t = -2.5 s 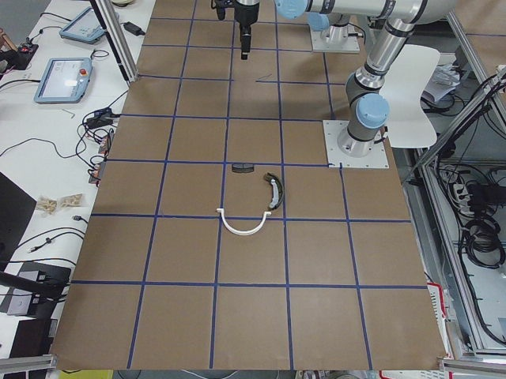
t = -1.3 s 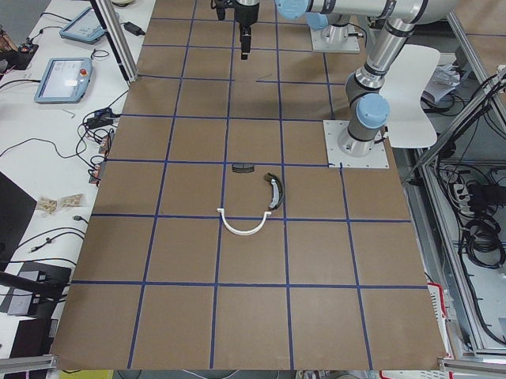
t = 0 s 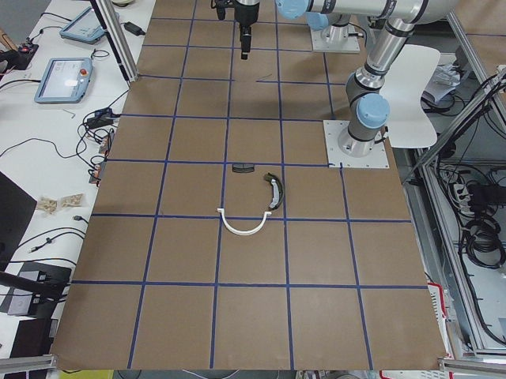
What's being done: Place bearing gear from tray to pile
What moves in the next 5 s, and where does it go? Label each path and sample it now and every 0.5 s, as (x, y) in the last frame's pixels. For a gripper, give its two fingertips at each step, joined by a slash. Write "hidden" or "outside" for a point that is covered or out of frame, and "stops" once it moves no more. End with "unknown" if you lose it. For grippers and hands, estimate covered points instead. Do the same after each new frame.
small black bearing gear: hidden hidden hidden hidden hidden hidden (248, 79) (248, 87) (248, 95) stops
robot's left gripper: (244, 60)/(243, 43) (244, 60)/(243, 43) (244, 60)/(243, 44) (244, 60)/(243, 44) (244, 60)/(243, 44) (244, 60)/(243, 44) (241, 70)/(240, 54) (240, 100)/(239, 85) (248, 112)/(247, 97) (250, 99)/(249, 85) (250, 100)/(251, 86)
robot's right gripper: outside outside outside (241, 23)/(241, 22) (245, 54)/(246, 53) (251, 73)/(251, 72) (249, 80)/(250, 79) (247, 80)/(249, 74) (237, 58)/(239, 48) (236, 22)/(237, 14) (241, 0)/outside

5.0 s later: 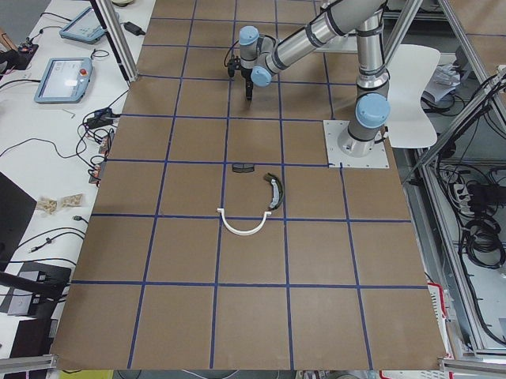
small black bearing gear: (249, 99) (242, 104) (235, 109) (231, 126) (230, 156) (231, 178) (235, 180) stops
robot's left gripper: (250, 100)/(251, 87) (250, 98)/(250, 92) (241, 101)/(241, 96) (228, 130)/(227, 124) (233, 168)/(233, 162) (234, 179)/(234, 170) (233, 183)/(234, 164) (228, 145)/(227, 128) (228, 77)/(226, 61) (232, 56)/(232, 40) (233, 55)/(234, 39)
robot's right gripper: outside outside outside outside outside outside outside outside outside outside (234, 24)/(235, 22)

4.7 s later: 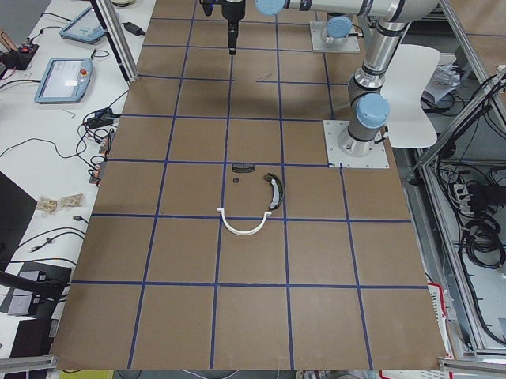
small black bearing gear: hidden hidden (247, 75) (245, 86) (244, 92) (244, 92) (244, 92) (244, 94) (241, 100) (235, 110) (234, 132)
robot's left gripper: (233, 55)/(234, 39) (233, 55)/(234, 39) (233, 55)/(234, 39) (233, 57)/(234, 41) (235, 89)/(236, 74) (241, 105)/(242, 91) (245, 97)/(245, 84) (246, 99)/(246, 88) (243, 95)/(243, 91) (234, 106)/(234, 102) (234, 152)/(234, 148)
robot's right gripper: (233, 6)/(233, 4) (238, 40)/(239, 38) (244, 72)/(244, 70) (247, 83)/(247, 81) (234, 70)/(236, 62) (231, 35)/(235, 26) (245, 6)/outside outside outside outside outside

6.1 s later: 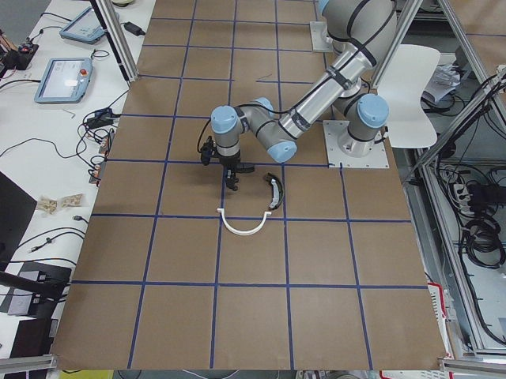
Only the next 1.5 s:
robot's left gripper: (232, 187)/(234, 172) (237, 140)/(235, 124) (244, 84)/(241, 69) (248, 60)/(245, 45)

